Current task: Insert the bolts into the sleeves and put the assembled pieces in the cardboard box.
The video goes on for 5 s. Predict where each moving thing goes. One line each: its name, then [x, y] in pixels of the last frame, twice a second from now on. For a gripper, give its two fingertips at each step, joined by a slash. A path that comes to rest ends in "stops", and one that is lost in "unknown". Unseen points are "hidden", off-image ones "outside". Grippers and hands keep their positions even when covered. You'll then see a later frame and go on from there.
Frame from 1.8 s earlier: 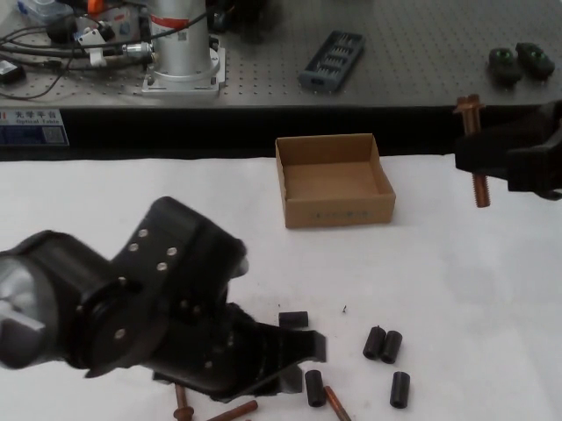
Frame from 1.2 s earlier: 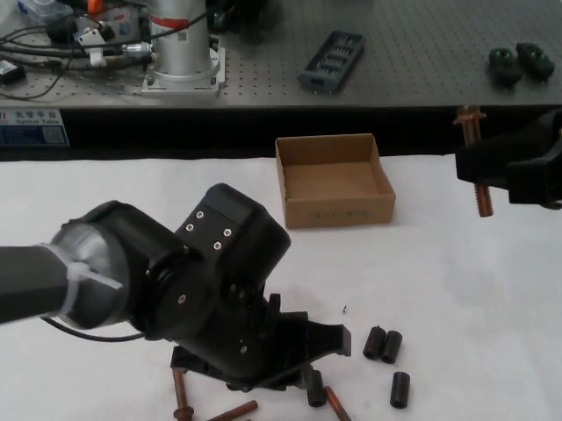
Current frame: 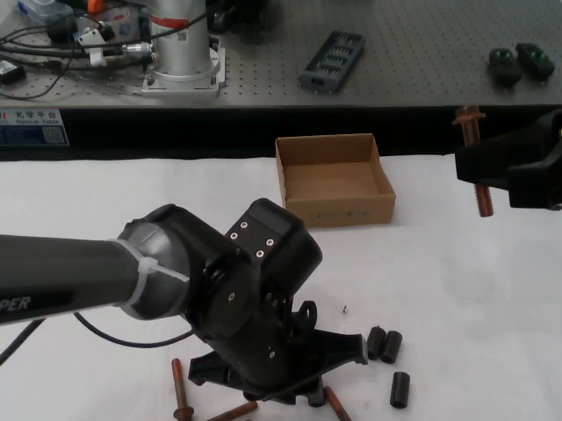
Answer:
copper flange bolt: [477, 160] [477, 163] [477, 168] [483, 166] [497, 160] [506, 157] stops
robot's left gripper: [297, 394]/[318, 391] [302, 385]/[323, 382] [312, 398]/[333, 395] [319, 366]/[340, 363] [307, 392]/[328, 390] [298, 401]/[319, 400] [301, 393]/[322, 393] [297, 399]/[318, 399] [295, 397]/[316, 398] stops
robot's right gripper: [474, 159]/[480, 157] [474, 160]/[481, 158] [475, 167]/[482, 165] [475, 170]/[482, 168] [505, 153]/[511, 150] stops

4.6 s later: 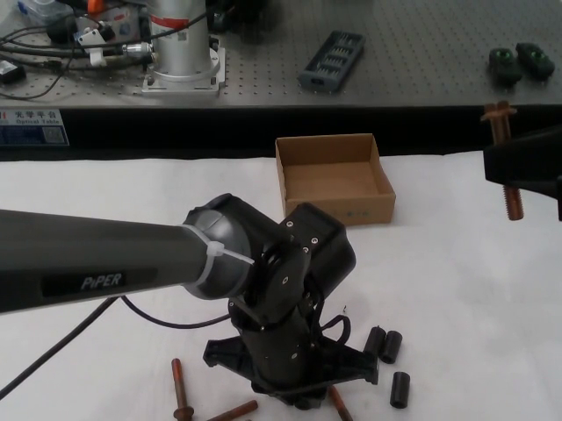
copper flange bolt: [506, 159] [506, 159] [506, 159] [504, 155] [492, 138] [466, 139] [447, 135] [440, 117] [436, 96] [433, 85] [435, 109]
black cylindrical sleeve: [306, 391] [306, 391] [313, 382] hidden [398, 218] [369, 244] [392, 267] [436, 285] [433, 265] [414, 242] [396, 252]
robot's left gripper: [295, 395]/[316, 397] [294, 394]/[315, 398] [305, 383]/[320, 387] [351, 286]/[367, 289] [380, 230]/[398, 235] [358, 254]/[376, 260] [376, 272]/[393, 282] [427, 294]/[445, 308] [422, 271]/[439, 283] [407, 245]/[425, 254] [388, 260]/[405, 269]
robot's right gripper: [506, 157]/[512, 154] [506, 157]/[512, 154] [506, 157]/[512, 154] [506, 157]/[512, 154] [495, 140]/[500, 137] [472, 130]/[477, 127] [444, 132]/[448, 129] [439, 107]/[443, 104] [436, 96]/[439, 92] [434, 93]/[437, 91] [437, 99]/[440, 97]

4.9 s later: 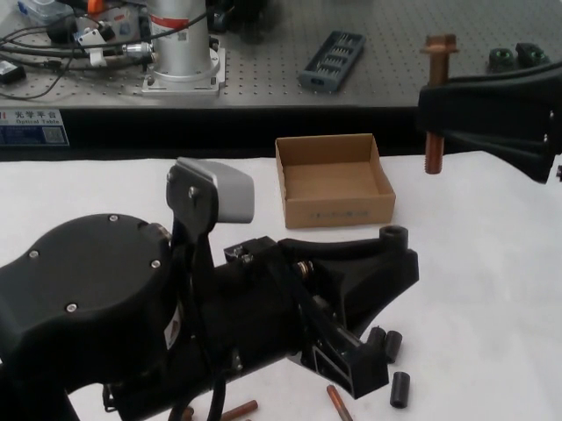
copper flange bolt: [436, 102] [429, 136] [425, 158] [401, 197] [376, 236] [370, 254] [371, 262] [371, 266] [366, 272] [361, 278] [359, 282]
black cylindrical sleeve: [394, 250] [402, 259] [382, 290] [373, 312] [364, 333] [368, 341] [374, 344] [376, 345] [374, 345] [369, 336] [362, 319]
robot's left gripper: [387, 258]/[404, 267] [396, 268]/[412, 277] [382, 292]/[398, 302] [350, 328]/[364, 338] [355, 347]/[369, 357] [364, 353]/[378, 364] [369, 357]/[382, 368] [370, 357]/[384, 369] [369, 355]/[382, 366] [362, 346]/[376, 356] [357, 323]/[371, 331]
robot's right gripper: [437, 99]/[440, 97] [429, 132]/[432, 130] [424, 160]/[426, 158] [412, 219]/[414, 216] [367, 246]/[369, 243] [368, 251]/[370, 248] [368, 261]/[371, 258] [369, 263]/[372, 259] [367, 266]/[369, 262] [356, 272]/[359, 268] [355, 278]/[359, 274]

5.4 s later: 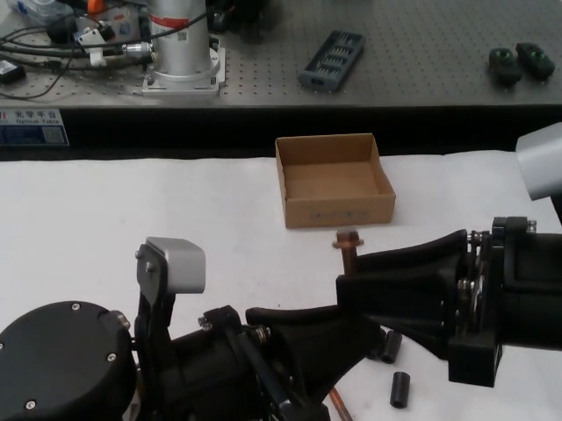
copper flange bolt: [353, 288] [344, 315] [326, 230] [300, 194] [308, 198] [310, 177] [315, 164] [322, 167] [329, 150] [322, 149] [308, 169]
black cylindrical sleeve: [355, 318] [344, 298] [326, 216] [300, 182] [309, 187] [311, 166] [316, 154] [324, 158] [330, 140] [324, 140] [312, 160]
robot's left gripper: [352, 320]/[366, 327] [339, 321]/[352, 327] [324, 222]/[338, 227] [298, 190]/[310, 192] [306, 195]/[318, 196] [309, 175]/[321, 176] [316, 160]/[327, 161] [321, 167]/[331, 167] [330, 147]/[340, 147] [325, 146]/[336, 147] [312, 165]/[322, 167]
robot's right gripper: [349, 290]/[366, 272] [408, 181]/[427, 170] [439, 174]/[457, 164] [438, 193]/[456, 183] [438, 211]/[457, 199] [470, 224]/[487, 216] [492, 220]/[507, 212] [503, 235]/[518, 227] [503, 245]/[518, 237] [504, 252]/[519, 244] [504, 252]/[519, 244]

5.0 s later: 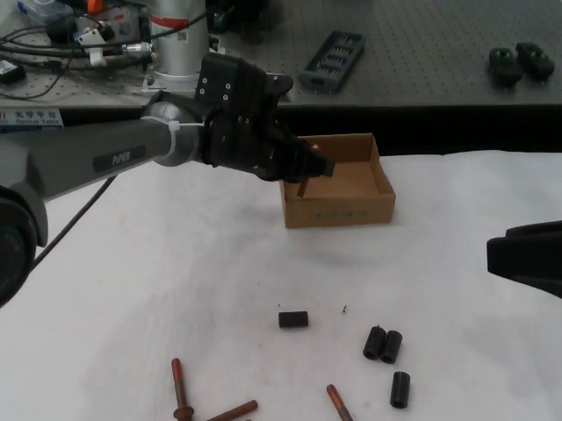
copper flange bolt: [307, 170] [308, 180] [308, 189] [308, 195] stops
black cylindrical sleeve: [311, 161] [311, 174] [310, 187] [310, 195] stops
robot's left gripper: [311, 165]/[321, 167] [311, 155]/[321, 158] [305, 163]/[321, 166] [316, 141]/[333, 144] [291, 155]/[304, 159] [244, 185]/[256, 194] [252, 228]/[260, 247] [262, 258]/[265, 280] [267, 275]/[269, 297] [287, 296]/[287, 318] [295, 311]/[295, 334]
robot's right gripper: [504, 252]/[519, 244] [504, 258]/[519, 250] [504, 258]/[519, 250] [504, 258]/[519, 250] [504, 258]/[519, 250] [523, 252]/[538, 244] [525, 258]/[540, 250] [525, 266]/[540, 258] [527, 288]/[542, 278] stops

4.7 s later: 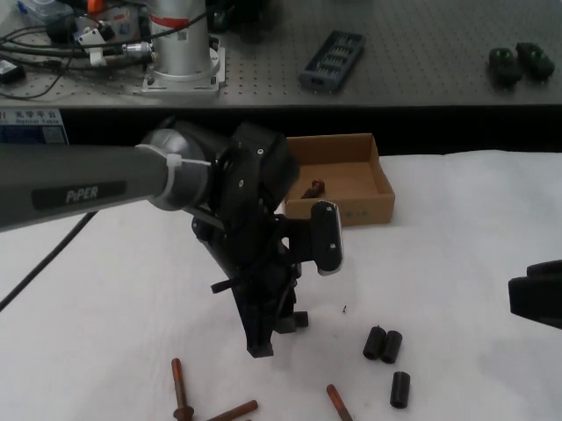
black cylindrical sleeve: [293, 320] [293, 320] [294, 322] [294, 323] [310, 310] [327, 297] [349, 263] hidden [307, 239] [284, 265] [262, 290]
robot's left gripper: [290, 302]/[290, 324] [296, 312]/[296, 334] [297, 315]/[297, 337] [299, 316]/[300, 329] [287, 332]/[289, 346] [292, 338]/[298, 350] [354, 260]/[366, 265] [365, 182]/[378, 186] [303, 241]/[317, 246] [261, 289]/[275, 294] [235, 317]/[249, 321]
robot's right gripper: [527, 292]/[541, 282] [527, 292]/[541, 282] [540, 308]/[553, 296] [559, 305]/outside [559, 305]/outside [560, 322]/outside [552, 373]/outside [508, 387]/[522, 381] [461, 364]/[476, 361] outside outside

